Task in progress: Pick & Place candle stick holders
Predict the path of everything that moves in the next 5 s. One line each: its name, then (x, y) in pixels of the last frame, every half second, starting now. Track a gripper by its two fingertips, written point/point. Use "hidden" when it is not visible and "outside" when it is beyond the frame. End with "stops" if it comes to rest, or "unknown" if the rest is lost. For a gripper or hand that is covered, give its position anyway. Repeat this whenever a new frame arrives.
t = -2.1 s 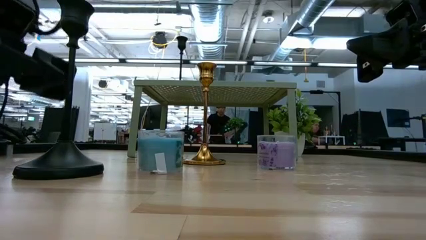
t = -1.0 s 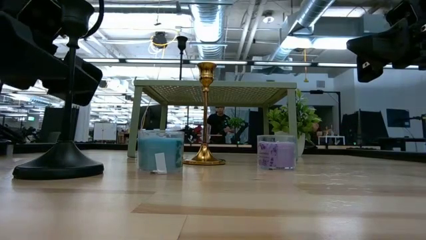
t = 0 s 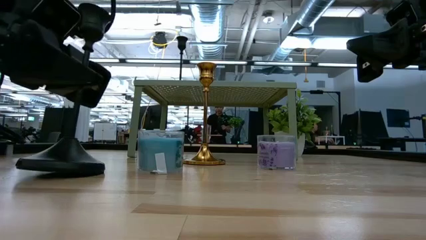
black candlestick holder: (76, 97) (112, 59) (139, 45) (160, 47) (178, 50) stops
robot's left gripper: (95, 78)/(93, 77) (123, 25)/(122, 24) (157, 4)/(157, 3) (177, 20)/(177, 20) (184, 49)/(185, 49) (183, 52)/(183, 52) (179, 55)/(182, 53) (170, 49)/(172, 46) (148, 35)/(147, 29) (121, 14)/(118, 11) (103, 35)/(102, 35)

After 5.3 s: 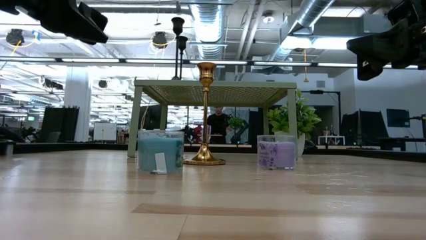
black candlestick holder: (176, 53) (176, 53) (176, 53) (176, 53) (176, 53) (176, 53) (167, 54) (162, 55) stops
black candlestick holder: (181, 65) (181, 65) (181, 65) (181, 65) (181, 65) (181, 65) (174, 66) stops
green metal mesh shelf: (214, 111) (214, 111) (214, 111) (214, 111) (214, 111) (214, 111) (201, 111) (195, 111) stops
robot's left gripper: (106, 41)/(105, 41) (115, 39)/(114, 39) (133, 21)/(133, 21) (137, 11)/(136, 10) stops
robot's right gripper: (348, 45)/(348, 45) (348, 44)/(348, 44) (349, 43)/(349, 43) (346, 46)/(346, 46) (333, 59)/(333, 59) (299, 62)/(299, 62) (257, 85)/(257, 85) (265, 78)/(265, 78) (268, 49)/(268, 49) (264, 87)/(264, 87) (265, 89)/(265, 89)

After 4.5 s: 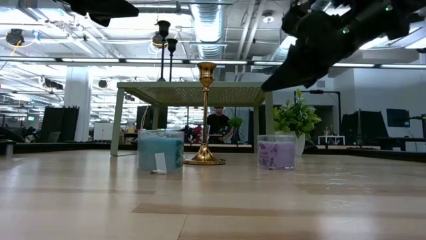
robot's right gripper: (264, 87)/(264, 87) (265, 89)/(265, 89) (259, 94)/(259, 94) (265, 99)/(265, 99) (269, 101)/(269, 101) (270, 102)/(270, 102) (274, 70)/(274, 70) (238, 94)/(238, 94) (216, 99)/(219, 103) (205, 95)/(210, 100) (203, 102)/(206, 104)

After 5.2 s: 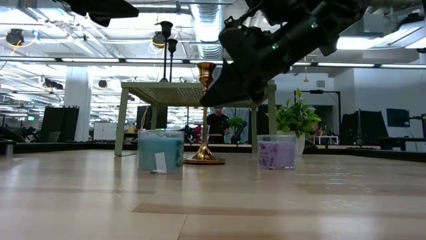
gold candlestick holder: (205, 114) (207, 88) (209, 38) (203, 28) (203, 49) (199, 59) (201, 62) (203, 66) stops
robot's right gripper: (204, 102)/(205, 103) (206, 76)/(206, 77) (206, 17)/(206, 17) (206, 19)/(206, 19) (203, 45)/(203, 45) (197, 58)/(197, 58) (201, 63)/(201, 63) (202, 65)/(203, 65) (210, 54)/(211, 56) (245, 35)/(245, 38) (268, 47)/(268, 50)

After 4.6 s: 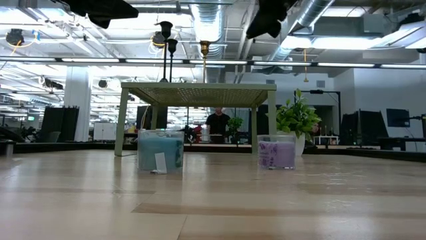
robot's right gripper: (247, 35)/(247, 38) (276, 51)/(276, 54) (288, 69)/(287, 71) (295, 73)/(292, 78) (298, 69)/(298, 75) (299, 107)/(302, 113) (298, 117)/(301, 124) (291, 127)/(294, 132) (284, 127)/(287, 131) (286, 130)/(289, 134) (282, 130)/(285, 135)

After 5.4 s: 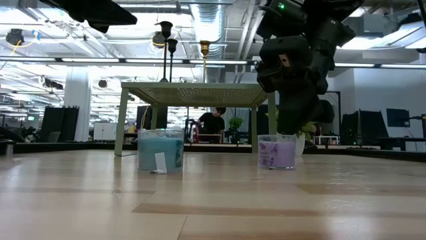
purple candle in glass jar: (276, 152) (276, 152) (276, 152) (274, 153) (277, 153) (278, 153) (278, 153) (278, 153) (278, 152) (277, 143) (277, 134)
robot's right gripper: (282, 130)/(285, 135) (279, 129)/(283, 133) (285, 135)/(288, 140) (276, 138)/(279, 144) (282, 127)/(282, 128) (289, 128)/(290, 130) (289, 124)/(292, 130) (285, 122)/(287, 129) (288, 130)/(290, 136) (285, 138)/(287, 143) (287, 136)/(287, 136)

